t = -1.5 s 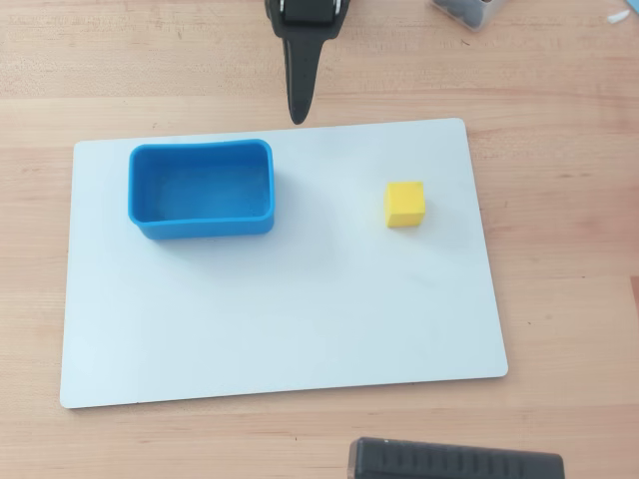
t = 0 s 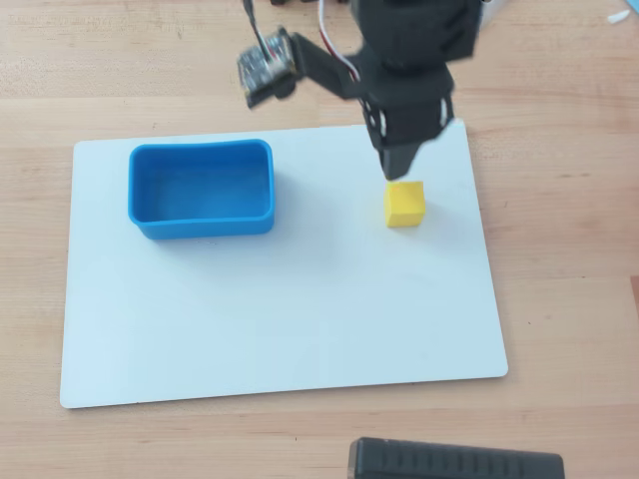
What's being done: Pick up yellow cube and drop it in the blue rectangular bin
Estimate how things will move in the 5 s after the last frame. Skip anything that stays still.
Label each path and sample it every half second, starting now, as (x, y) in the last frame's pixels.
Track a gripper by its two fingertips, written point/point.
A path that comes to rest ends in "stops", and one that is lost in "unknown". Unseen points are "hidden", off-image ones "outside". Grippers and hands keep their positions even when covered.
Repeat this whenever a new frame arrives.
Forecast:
yellow cube: (404, 204) (404, 204) (404, 204) (404, 204) (401, 202) (373, 191) (288, 166) (187, 157) (194, 179) (211, 196) (211, 196)
gripper: (394, 177)/(394, 177) (412, 186)/(415, 200) (402, 176)/(408, 216) (403, 189)/(409, 226) (406, 191)/(409, 211) (387, 185)/(389, 204) (294, 167)/(290, 185) (194, 158)/(183, 173) (198, 165)/(185, 182) (219, 156)/(206, 176) (290, 113)/(290, 113)

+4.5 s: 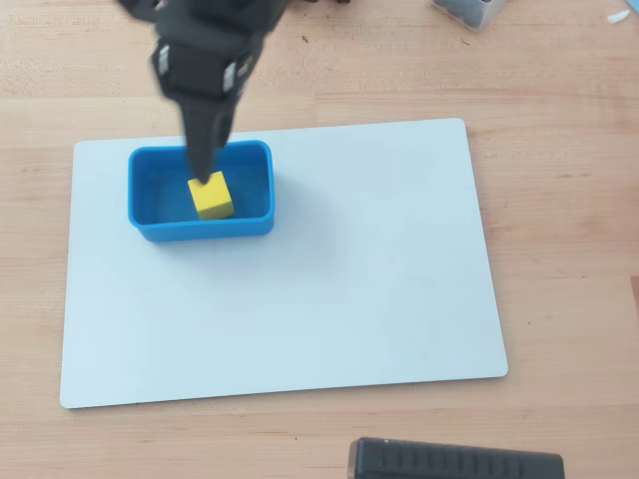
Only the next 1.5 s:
gripper: (219, 156)/(206, 176) (290, 113)/(290, 113) (304, 118)/(304, 118) (307, 122)/(307, 122)

